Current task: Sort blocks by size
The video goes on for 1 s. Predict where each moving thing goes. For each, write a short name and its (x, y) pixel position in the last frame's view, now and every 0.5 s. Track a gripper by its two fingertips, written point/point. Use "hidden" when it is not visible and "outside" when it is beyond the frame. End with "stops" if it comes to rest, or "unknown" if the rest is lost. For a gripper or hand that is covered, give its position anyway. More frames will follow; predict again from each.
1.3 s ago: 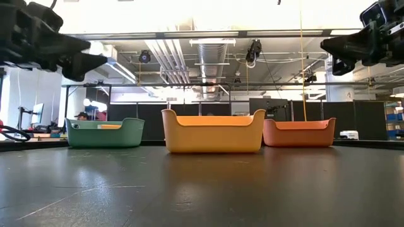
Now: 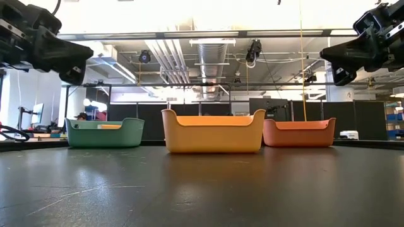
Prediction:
left gripper: (90, 48)/(93, 55) (95, 58)/(95, 60) (95, 60)/(95, 62)

